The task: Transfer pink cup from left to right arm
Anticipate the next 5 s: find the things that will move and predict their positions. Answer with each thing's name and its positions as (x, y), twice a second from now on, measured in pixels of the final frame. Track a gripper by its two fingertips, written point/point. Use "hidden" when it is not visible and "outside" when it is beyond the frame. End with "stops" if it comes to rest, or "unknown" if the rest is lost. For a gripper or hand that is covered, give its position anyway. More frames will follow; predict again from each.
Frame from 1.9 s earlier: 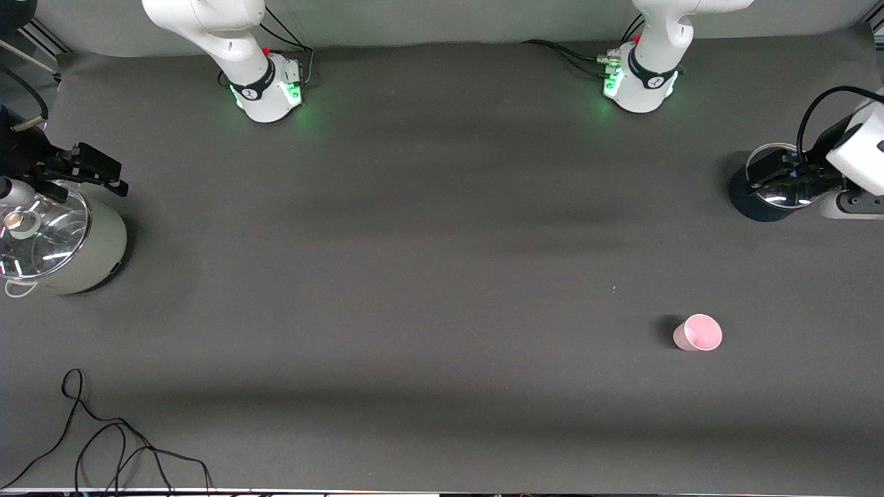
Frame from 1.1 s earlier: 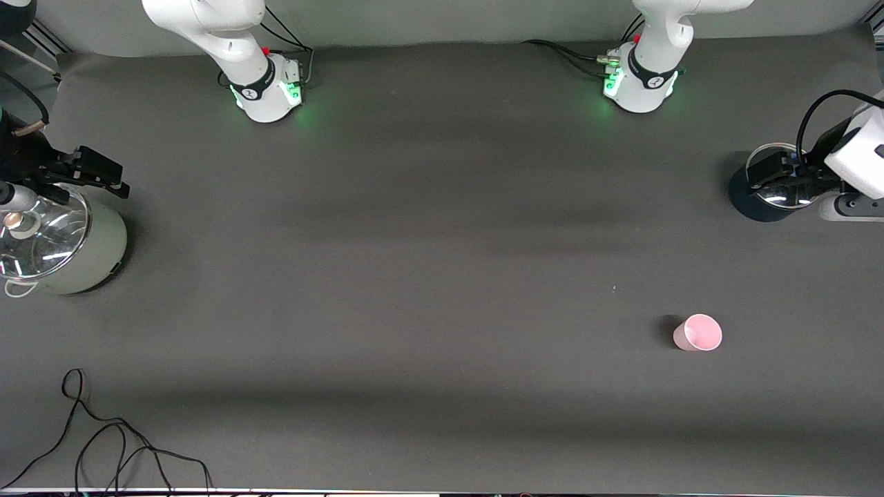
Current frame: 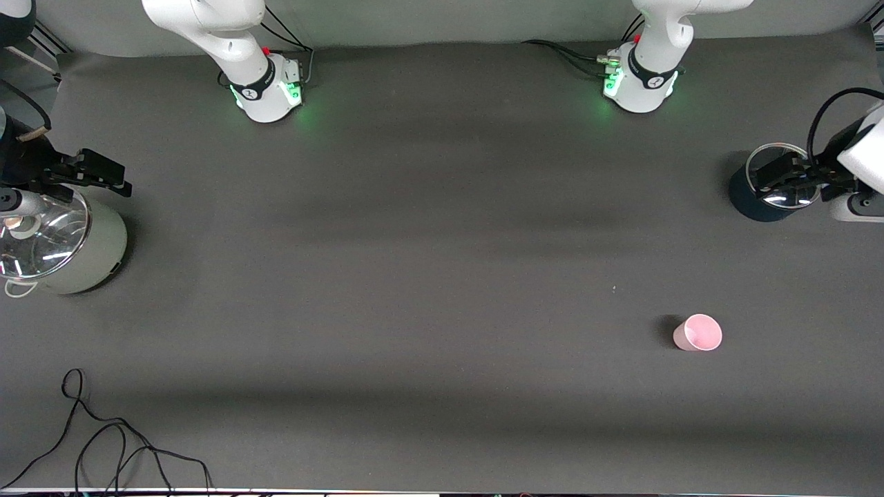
robot's left gripper: (760, 193)/(821, 196) (794, 227)/(849, 253) (791, 264)/(821, 301) (766, 282)/(783, 323) (746, 295)/(762, 335) (717, 307)/(735, 344) (699, 316)/(719, 352) (691, 323)/(712, 358) (680, 323)/(699, 358) (678, 330)/(691, 355) (698, 338)/(712, 365)

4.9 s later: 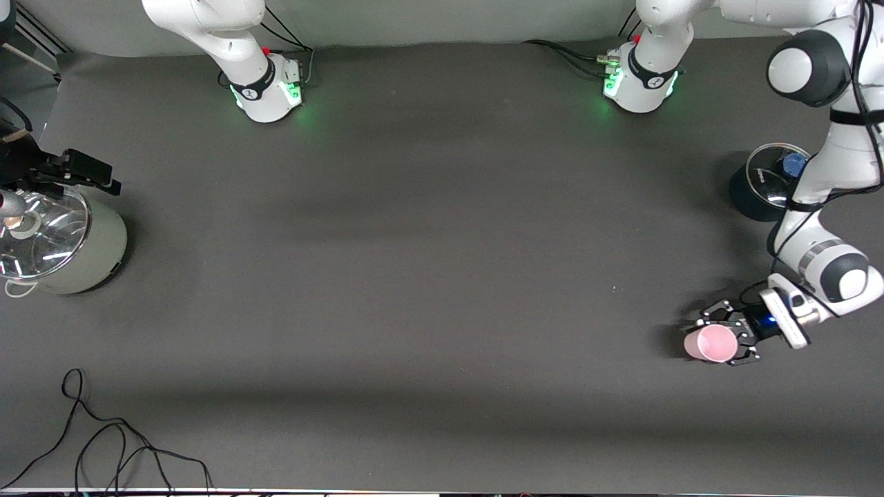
pink cup: (711, 344) (675, 327) (639, 310) (569, 275) (507, 241) (492, 231) (490, 229) (486, 227) (485, 227) stops
robot's left gripper: (689, 334)/(703, 360) (700, 337)/(715, 367) (635, 311)/(656, 342) (543, 267)/(565, 297) (479, 230)/(500, 258) (475, 229)/(498, 256) (473, 226)/(496, 254) stops
robot's right gripper: (65, 194)/(117, 190) (69, 195)/(121, 191) (72, 196)/(124, 192) (94, 195)/(140, 190) (179, 168)/(218, 176) (305, 184)/(340, 209) (401, 206)/(435, 234) (443, 205)/(480, 229) (452, 217)/(484, 239) (467, 228)/(473, 232) (466, 228)/(472, 231)

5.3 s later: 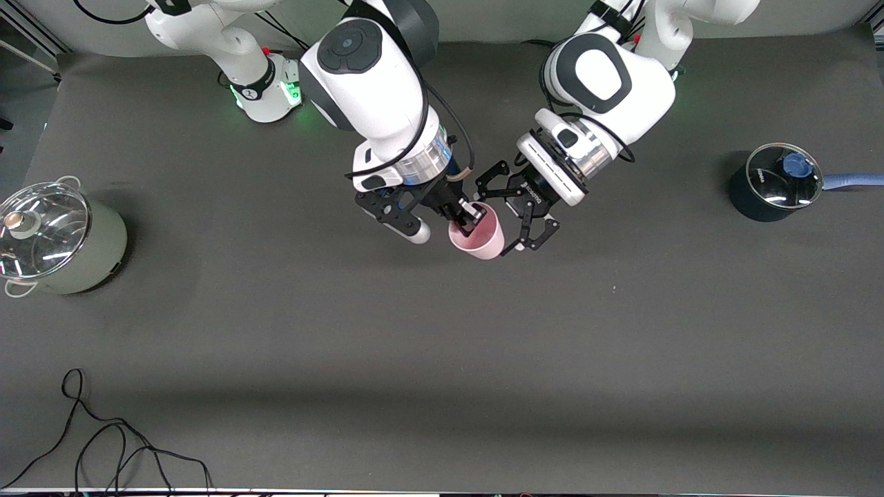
pink cup: (477, 232) (416, 237) (276, 235) (181, 248) (197, 265) (215, 268) (228, 274) stops
robot's left gripper: (467, 216)/(499, 254) (475, 222)/(510, 261) (534, 252)/(565, 294) (603, 238)/(623, 284) (699, 192)/(707, 240) (764, 154)/(778, 198) (758, 150)/(799, 178) (749, 167)/(803, 185) (755, 176)/(813, 189) (752, 181)/(811, 191) (755, 184)/(815, 191)
robot's right gripper: (466, 231)/(468, 232) (405, 239)/(407, 240) (261, 238)/(264, 238) (172, 254)/(174, 254) (187, 271)/(189, 270) (205, 274)/(206, 274) (216, 281)/(218, 280) (210, 282)/(230, 282) (191, 266)/(228, 262) (142, 232)/(181, 224) (70, 191)/(119, 182)

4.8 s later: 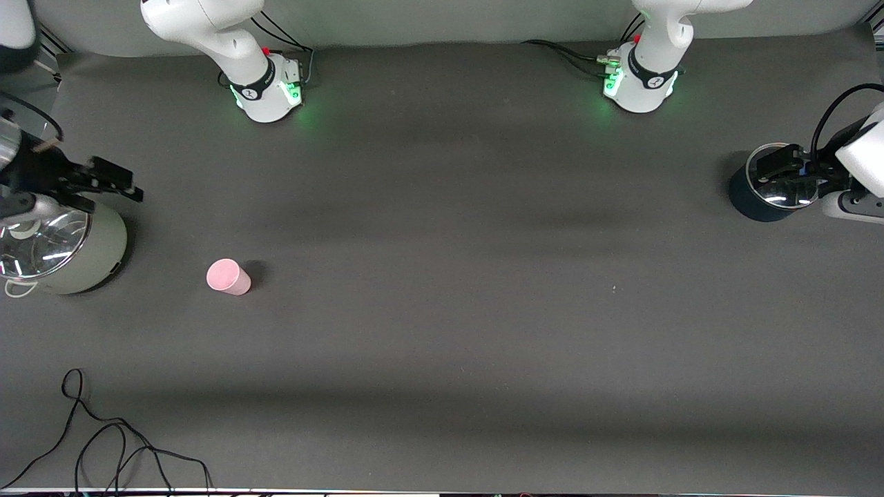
robot's left gripper: (758, 184)/(817, 192) (758, 189)/(818, 196) (760, 201)/(820, 203) stops
robot's right gripper: (95, 207)/(140, 197) (76, 188)/(126, 182) (89, 189)/(139, 183) (97, 188)/(151, 180) (89, 203)/(147, 194) (84, 204)/(142, 195) (86, 209)/(144, 200) (92, 211)/(149, 201) (101, 212)/(155, 202) (91, 213)/(145, 204) (67, 213)/(121, 207)

